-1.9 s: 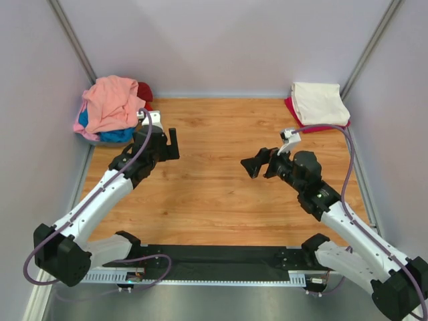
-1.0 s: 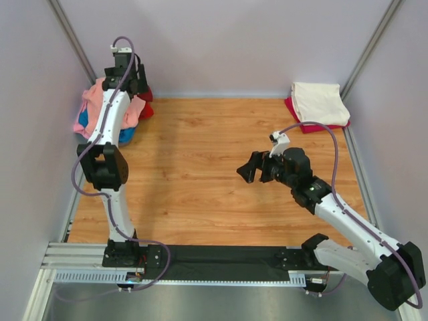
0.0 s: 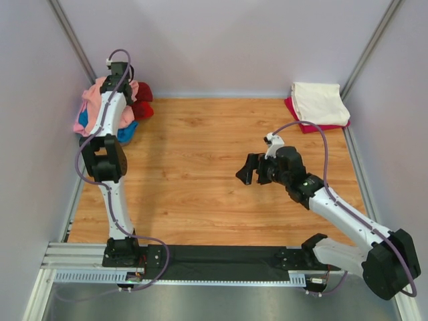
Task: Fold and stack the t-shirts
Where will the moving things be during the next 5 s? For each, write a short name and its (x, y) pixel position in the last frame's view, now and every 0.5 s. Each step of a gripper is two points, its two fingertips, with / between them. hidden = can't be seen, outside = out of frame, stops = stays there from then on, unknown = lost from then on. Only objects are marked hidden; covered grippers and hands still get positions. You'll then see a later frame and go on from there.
salmon pink t-shirt: (110, 105) (136, 106) (162, 107) (210, 205) (211, 207) (211, 207) (211, 200) (225, 177) (255, 160) (259, 170) (259, 170)
robot's left gripper: (117, 104)/(121, 104) (125, 88)/(125, 88) (126, 63)/(127, 63) (160, 166)/(179, 164) (144, 173)/(165, 174) (140, 172)/(161, 172) (140, 172)/(160, 172) (135, 171)/(156, 171) (143, 171)/(161, 172) (147, 172)/(165, 173) (190, 179)/(203, 179)
robot's right gripper: (236, 174)/(255, 171) (236, 174)/(254, 171) (244, 163)/(264, 161) (243, 164)/(261, 161) (207, 189)/(214, 188) (197, 202)/(209, 200) (206, 195)/(206, 195) (208, 96)/(208, 96) (282, 151)/(305, 160) (239, 173)/(261, 175) (248, 179)/(271, 179)

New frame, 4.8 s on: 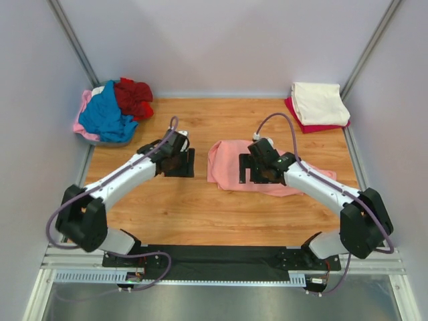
salmon pink t-shirt: (259, 170) (259, 170) (244, 169) (225, 172) (221, 161) (224, 168) (227, 178) (227, 177) (227, 177) (222, 176) (216, 174)
robot's left gripper: (180, 175)/(193, 175) (206, 177)/(215, 177) (202, 158)/(202, 158) (191, 158)/(191, 158) (164, 129)/(164, 129) (161, 147)/(161, 147) (151, 167)/(160, 168) (155, 181)/(172, 182) (160, 185)/(173, 186) (170, 179)/(170, 179) (156, 135)/(157, 135)
robot's right gripper: (242, 180)/(264, 180) (258, 178)/(281, 180) (261, 190)/(282, 193) (257, 187)/(265, 189) (281, 148)/(281, 148) (272, 143)/(290, 149) (262, 177)/(283, 180) (254, 191)/(274, 193) (251, 193)/(271, 194) (252, 193)/(272, 194) (251, 189)/(271, 190)

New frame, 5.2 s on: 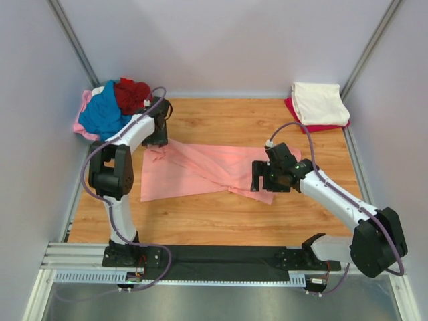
robot's left gripper: (149, 147)/(160, 146) (150, 154)/(163, 153) (151, 154)/(164, 153) (154, 158)/(167, 158) (152, 156)/(163, 155) (158, 156)/(158, 156) (161, 151)/(161, 151) (165, 143)/(165, 143) (167, 149)/(167, 149) stops
robot's right gripper: (252, 189)/(272, 190) (251, 189)/(271, 190) (250, 190)/(270, 190) (250, 192)/(270, 192) (249, 190)/(269, 190) (249, 190)/(269, 190) (251, 194)/(271, 194) (261, 203)/(280, 207) (260, 201)/(274, 204) (265, 198)/(266, 198) (269, 188)/(269, 188)

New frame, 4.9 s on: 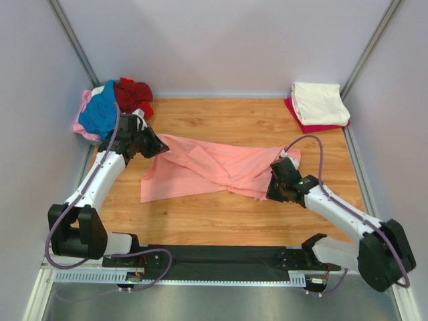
salmon pink t-shirt: (212, 168) (211, 166) (265, 167) (243, 179) (233, 184) (227, 187) (227, 187) (227, 184) (226, 175) (226, 166) (226, 165)
robot's left gripper: (168, 148)/(168, 148) (167, 136)/(167, 136) (167, 130)/(167, 130) (141, 128)/(141, 128) (161, 109)/(159, 98) (165, 121)/(169, 115) (168, 159)/(172, 157) (168, 152)/(170, 151) (169, 129)/(172, 127) (184, 113)/(193, 113) (247, 173)/(261, 186)
robot's right gripper: (267, 195)/(267, 195) (305, 144)/(305, 144) (407, 153)/(407, 153) (389, 112)/(389, 112) (263, 93)/(284, 96) (271, 102)/(296, 105) (256, 146)/(277, 149) (249, 138)/(267, 142) (244, 118)/(259, 124) (251, 92)/(270, 98) (328, 119)/(350, 134)

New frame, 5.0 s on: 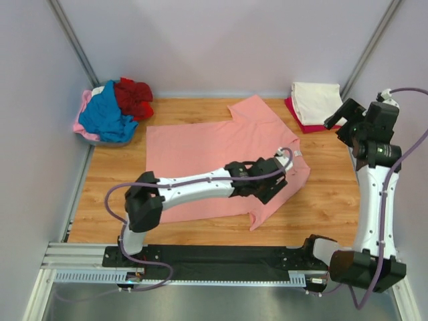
salmon pink t-shirt: (226, 165) (226, 165) (226, 165) (220, 162) (213, 159) (211, 158) (211, 158) (211, 158) (211, 158) (211, 158) (215, 160)
robot's left gripper: (255, 180)/(267, 193) (274, 193)/(283, 204) (284, 199)/(291, 207) (286, 200)/(286, 200) (266, 154)/(266, 154) (233, 162)/(242, 162) (220, 156)/(226, 156) (211, 167)/(217, 167) (209, 167)/(214, 167) stops
robot's right gripper: (328, 121)/(349, 137) (327, 126)/(347, 143) (325, 126)/(345, 143) (324, 125)/(344, 142) (321, 125)/(341, 142) (278, 146)/(299, 155) (253, 170)/(264, 173) (247, 164)/(255, 166) (245, 163)/(251, 165) (247, 164)/(247, 164) (269, 169)/(269, 169)

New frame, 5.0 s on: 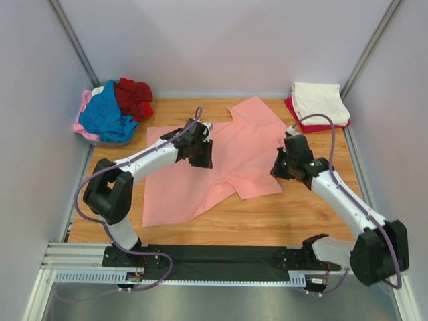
salmon pink t-shirt: (215, 160) (218, 162) (218, 162) (218, 162) (222, 165) (228, 169) stops
robot's left gripper: (208, 167)/(212, 167) (208, 170)/(212, 171) (208, 170)/(212, 171) (204, 170)/(208, 171) (204, 171)/(208, 171) (204, 171)/(208, 172) (171, 182)/(186, 182) (141, 227)/(163, 220) (140, 228)/(160, 218) (147, 224)/(158, 218) (153, 219)/(156, 218)
robot's right gripper: (272, 172)/(272, 172) (277, 183)/(298, 193) (269, 199)/(288, 207) (274, 205)/(274, 205) (290, 205)/(290, 205) (286, 212)/(299, 228) (271, 188)/(291, 203) (236, 196)/(258, 199) (240, 198)/(261, 200) (246, 200)/(268, 203) (260, 208)/(283, 214)

